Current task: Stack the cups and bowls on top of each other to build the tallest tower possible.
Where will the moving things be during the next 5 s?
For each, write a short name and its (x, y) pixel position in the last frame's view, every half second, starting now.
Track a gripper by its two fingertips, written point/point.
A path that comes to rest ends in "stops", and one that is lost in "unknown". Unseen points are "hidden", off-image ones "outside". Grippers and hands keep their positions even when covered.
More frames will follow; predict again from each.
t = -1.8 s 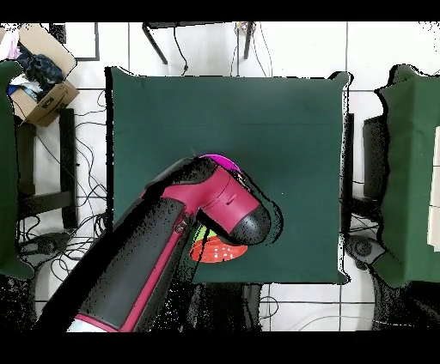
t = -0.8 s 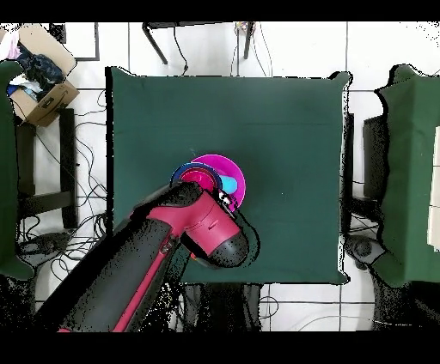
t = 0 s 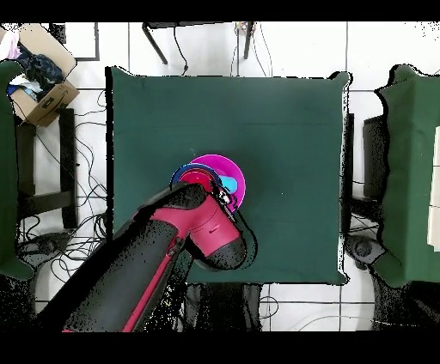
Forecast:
gripper: (199, 192)/(211, 183) (199, 195)/(210, 185) (217, 204)/(228, 193) (243, 214)/(254, 202) (247, 223)/(256, 212) (240, 232)/(249, 221) (228, 239)/(237, 228) (220, 243)/(228, 233) (219, 245)/(226, 234) (216, 234)/(224, 224) (214, 233)/(221, 223)

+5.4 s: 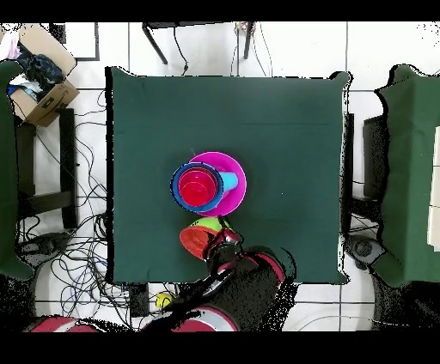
orange bowl: (207, 242) (201, 236) (201, 239) (202, 256) (203, 267) (192, 262) (172, 250) (169, 244) (169, 235) (167, 227) (171, 219)
lime green bowl: (211, 233) (209, 230) (209, 231) (210, 247) (212, 257) (201, 254) (178, 245) (174, 239) (173, 231) (171, 223) (174, 216)
gripper: (210, 228)/(218, 218) (210, 220)/(210, 220) (209, 224)/(209, 224) (206, 243)/(206, 243) (210, 257)/(210, 257) (198, 243)/(198, 243) (185, 227)/(185, 227) (186, 220)/(186, 220) (189, 210)/(189, 210) (186, 201)/(186, 201) (188, 192)/(188, 192)

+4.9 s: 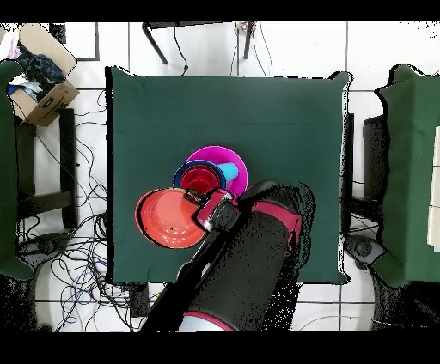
orange bowl: (170, 218) (176, 220) (181, 220) (182, 219) (189, 222) (200, 225) (201, 221) (198, 218) (195, 214) (191, 211) (189, 210)
lime green bowl: (173, 216) (179, 217) (184, 217) (185, 217) (191, 219) (201, 222) (202, 217) (200, 214) (197, 210) (193, 207) (191, 206)
gripper: (187, 193)/(187, 193) (192, 194)/(192, 194) (198, 195)/(198, 195) (199, 194)/(199, 194) (204, 199)/(204, 199) (214, 202)/(214, 202) (214, 196)/(214, 196) (214, 192)/(214, 192) (209, 188)/(209, 188) (206, 185)/(206, 185) (203, 184)/(203, 184)

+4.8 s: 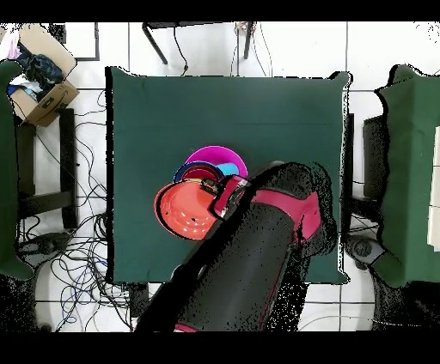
orange bowl: (188, 210) (191, 211) (191, 211) (190, 212) (190, 212) (191, 202) (190, 193) (188, 190) (185, 194) (188, 205) (190, 211)
lime green bowl: (190, 206) (193, 207) (193, 208) (192, 209) (192, 209) (194, 197) (193, 188) (191, 185) (189, 189) (191, 201) (193, 207)
gripper: (204, 184)/(204, 184) (204, 185)/(204, 185) (208, 187)/(208, 187) (208, 187)/(208, 187) (208, 187)/(208, 187) (208, 182)/(208, 182) (210, 167)/(210, 167) (209, 165)/(209, 165) (203, 170)/(203, 170) (202, 180)/(202, 180) (205, 188)/(205, 188)

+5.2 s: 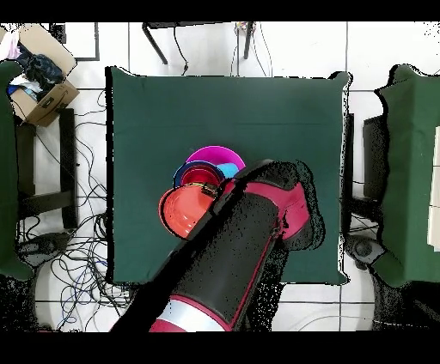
orange bowl: (191, 212) (192, 212) (192, 212) (193, 209) (194, 206) (195, 205) (196, 205) (199, 208) (206, 213) (211, 217) (214, 220)
gripper: (205, 188)/(205, 188) (206, 189)/(206, 189) (206, 188)/(206, 188) (210, 186)/(210, 186) (216, 185)/(216, 185) (216, 185)/(216, 185) (217, 185)/(217, 185) (216, 186)/(216, 186) (220, 190)/(220, 190) (225, 194)/(225, 194) (227, 195)/(227, 195)

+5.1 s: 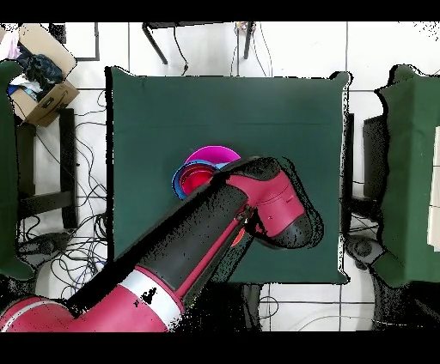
orange bowl: (214, 220) (218, 222) (230, 229) (241, 237) (242, 233) (237, 219) (231, 205) (230, 194) (232, 187) stops
gripper: (228, 195)/(228, 195) (228, 194)/(228, 194) (240, 198)/(240, 198) (252, 202)/(252, 202) (254, 198)/(254, 198) (249, 187)/(249, 187) (246, 176)/(246, 176) (245, 167)/(245, 167) (245, 163)/(245, 163) stops

